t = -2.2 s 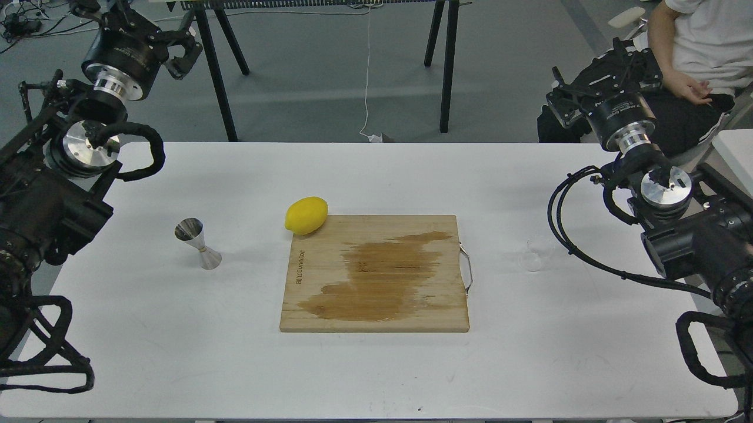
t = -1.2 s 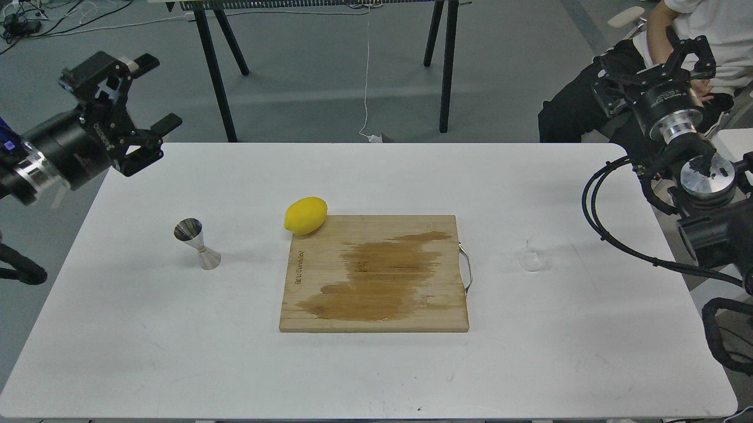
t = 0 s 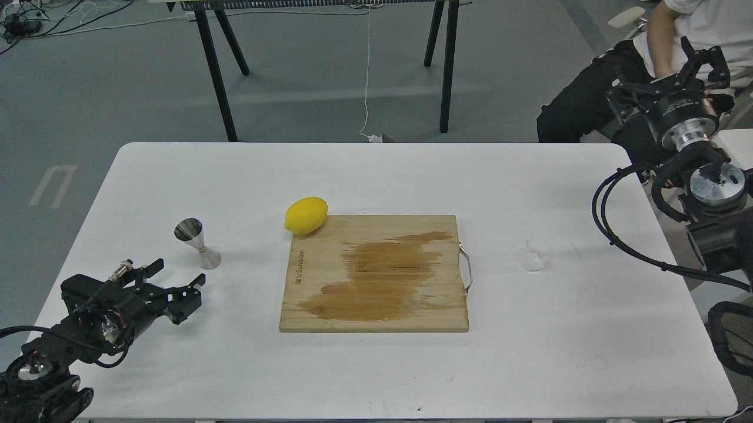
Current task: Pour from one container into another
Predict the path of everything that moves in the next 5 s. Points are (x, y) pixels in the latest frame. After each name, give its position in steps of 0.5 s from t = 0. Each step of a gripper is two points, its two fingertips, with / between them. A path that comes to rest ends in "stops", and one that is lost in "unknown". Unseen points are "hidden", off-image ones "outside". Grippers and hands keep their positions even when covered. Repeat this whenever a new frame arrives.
steel jigger: (198, 243) (198, 243) (197, 219) (240, 177) (351, 177) (393, 231) (379, 242) stops
robot's left gripper: (193, 280)/(154, 265) (212, 252)/(181, 244) (201, 239)/(192, 236) (225, 160)/(215, 156) (375, 193)/(368, 186) (393, 234)/(384, 225) (383, 247)/(372, 236) (390, 254)/(364, 227) (416, 235)/(383, 203) (371, 141)/(331, 124) (190, 16)/(225, 62)
robot's right gripper: (678, 48)/(618, 72) (679, 49)/(619, 74) (684, 55)/(625, 80) (686, 54)/(626, 79) (700, 57)/(639, 82) (703, 63)/(642, 87) (698, 70)/(639, 95) (699, 71)/(639, 96) (701, 73)/(642, 99) (728, 72)/(665, 98) (700, 121)/(639, 143)

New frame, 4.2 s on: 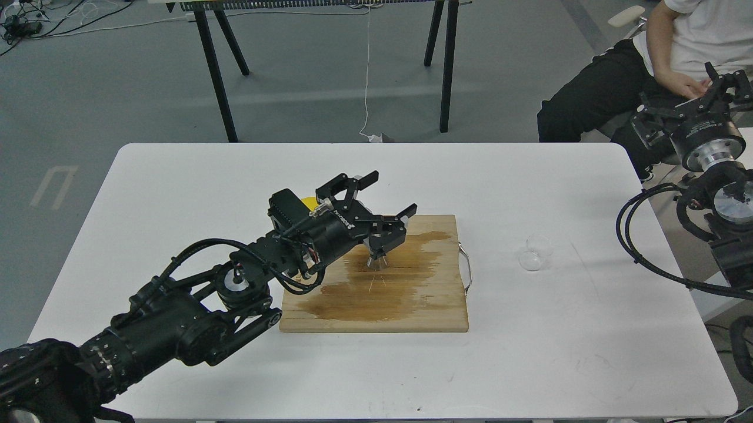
small clear glass cup: (534, 255) (534, 255) (534, 255) (534, 255) (534, 255) (534, 255) (537, 250) (506, 196) (429, 187) (395, 194) (384, 202)
robot's left gripper: (407, 206)/(371, 175) (304, 47)/(290, 73) (136, 29)/(192, 67) (128, 39)/(185, 75) (120, 38)/(178, 73) (112, 38)/(171, 73) (108, 37)/(167, 72) (104, 33)/(163, 69) (102, 33)/(162, 69) stops
robot's right gripper: (704, 74)/(644, 99) (726, 92)/(664, 117) (668, 178)/(613, 197) (603, 246)/(556, 255) (574, 248)/(530, 255) (549, 249)/(512, 256) (544, 247)/(525, 250) (521, 192)/(503, 201) (426, 172)/(415, 191) (400, 175)/(398, 194) (384, 187)/(384, 206)

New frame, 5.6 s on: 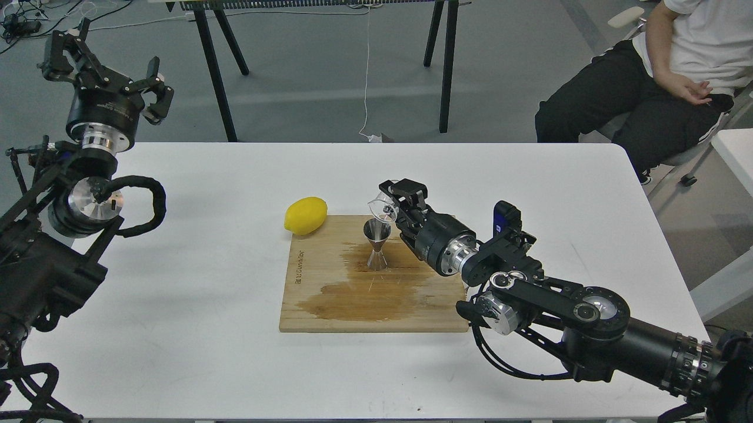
small clear glass cup: (385, 206) (384, 199) (381, 200) (377, 199) (388, 196) (422, 173) (508, 182) (545, 224) (550, 246) (555, 250) (557, 249)
robot's right gripper: (385, 192)/(388, 209) (383, 188)/(388, 203) (373, 195)/(381, 208) (370, 194)/(380, 205) (369, 199)/(381, 206) (399, 170)/(405, 183) (517, 166)/(502, 183) (555, 219)/(535, 224) (554, 246)/(532, 249) (565, 249)/(532, 254) (562, 245)/(535, 250)

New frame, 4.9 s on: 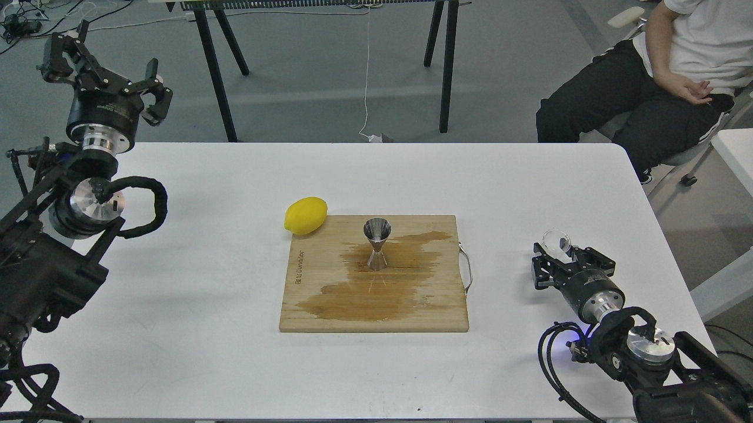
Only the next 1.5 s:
robot's right gripper: (560, 244)/(536, 248) (572, 252)/(536, 257) (582, 221)/(537, 229) (651, 48)/(592, 76)

